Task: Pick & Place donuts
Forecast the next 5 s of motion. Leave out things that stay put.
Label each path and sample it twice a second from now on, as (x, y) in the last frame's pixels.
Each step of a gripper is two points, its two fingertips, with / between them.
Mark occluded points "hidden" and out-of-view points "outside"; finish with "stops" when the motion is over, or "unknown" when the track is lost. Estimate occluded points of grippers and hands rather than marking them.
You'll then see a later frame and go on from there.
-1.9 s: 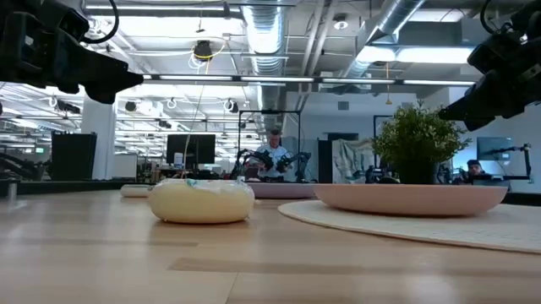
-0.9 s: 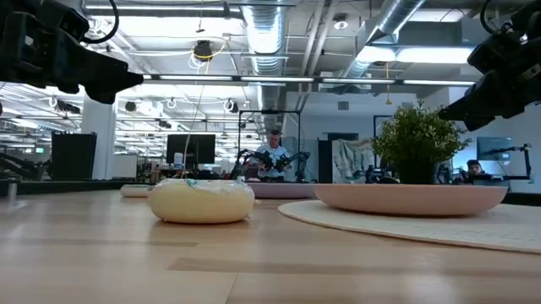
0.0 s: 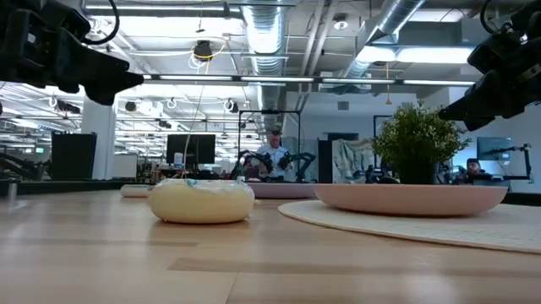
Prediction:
robot's left gripper: (142, 80)/(128, 67) (141, 81)/(126, 64) (141, 82)/(127, 63) (142, 84)/(130, 66) (144, 85)/(133, 66) (150, 57)/(147, 40) (125, 106)/(117, 100) (129, 138)/(117, 139) (142, 142)/(132, 139) (131, 173)/(117, 177) (140, 181)/(127, 184)

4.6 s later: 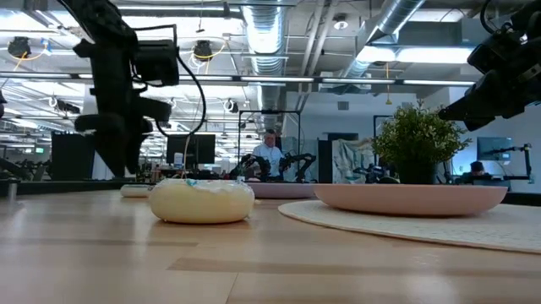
white frosted donut: (136, 191) (136, 191) (136, 189) (135, 190) (133, 191) (133, 191) (182, 152) (240, 157) (251, 168) (250, 175) (249, 183)
robot's left gripper: (134, 175)/(122, 180) (138, 185)/(125, 189) (140, 194)/(127, 198) (138, 194)/(126, 199) (136, 195)/(125, 199) (134, 195)/(125, 198) (184, 159)/(182, 161) (250, 160)/(252, 161) (250, 176)/(253, 176) (252, 188)/(255, 190) (248, 191)/(251, 193)

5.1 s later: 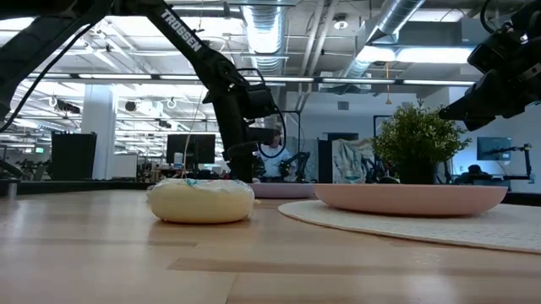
robot's left gripper: (248, 191)/(250, 193) (248, 191)/(250, 193) (248, 190)/(251, 193) (249, 154)/(256, 151) (214, 119)/(219, 109) (167, 104)/(174, 97) (161, 107)/(167, 99) (155, 111)/(159, 103) (152, 109)/(155, 104) (151, 133)/(154, 130) (152, 133)/(152, 133)
robot's right gripper: (441, 118)/(441, 118) (441, 118)/(441, 118) (441, 118)/(441, 118) (441, 118)/(441, 118) (441, 118)/(441, 118) (441, 118)/(441, 118) (441, 118)/(441, 118) (431, 99)/(431, 99) (425, 73)/(425, 73) (421, 69)/(421, 70) (390, 66)/(389, 80)

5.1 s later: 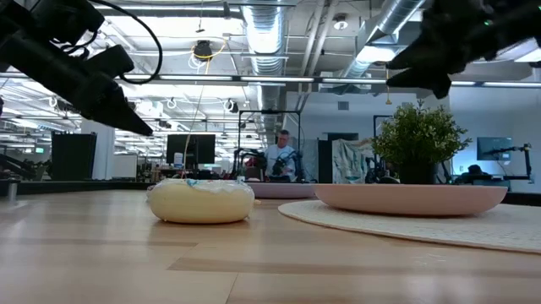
robot's right gripper: (385, 72)/(386, 86) (468, 100)/(476, 114) outside outside outside outside outside outside outside outside outside

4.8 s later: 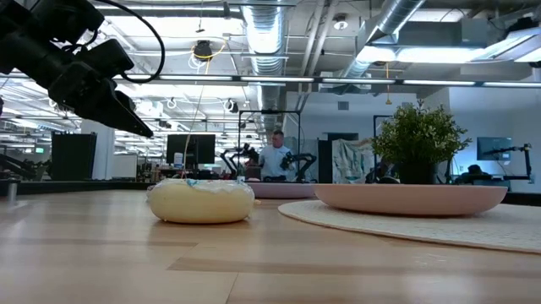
yellow donut: hidden hidden (424, 81) (413, 170) (411, 188) stops
robot's left gripper: (153, 134)/(144, 130) (153, 134)/(144, 130) (156, 130)/(147, 127) (155, 131)/(146, 128) (156, 130)/(147, 128) (155, 131)/(148, 127) (161, 123)/(159, 116) (171, 133)/(171, 124) (165, 153)/(165, 155) (167, 178)/(157, 186) (172, 189)/(165, 195)
robot's right gripper: outside outside (413, 96)/(422, 107) (446, 171)/(454, 174) (441, 143)/(448, 153) (482, 126)/(479, 135) (453, 118)/(453, 119) (430, 125)/(430, 125) (411, 94)/(411, 94) (412, 96)/(412, 96) (412, 98)/(412, 98)

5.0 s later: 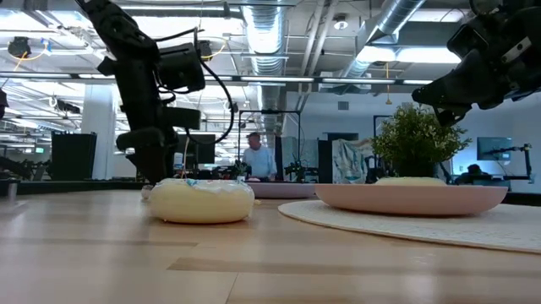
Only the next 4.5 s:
pale iced donut: (159, 193) (159, 193) (168, 185) (182, 171) (205, 171) (230, 174) (255, 177) (256, 182) stops
robot's left gripper: (172, 189)/(165, 195) (163, 192)/(156, 198) (162, 193)/(156, 197) (178, 177)/(174, 182) (250, 152)/(251, 155) (258, 178)/(260, 182) (256, 179)/(259, 182) (251, 181)/(255, 184) (247, 188)/(253, 193) (250, 158)/(257, 161)

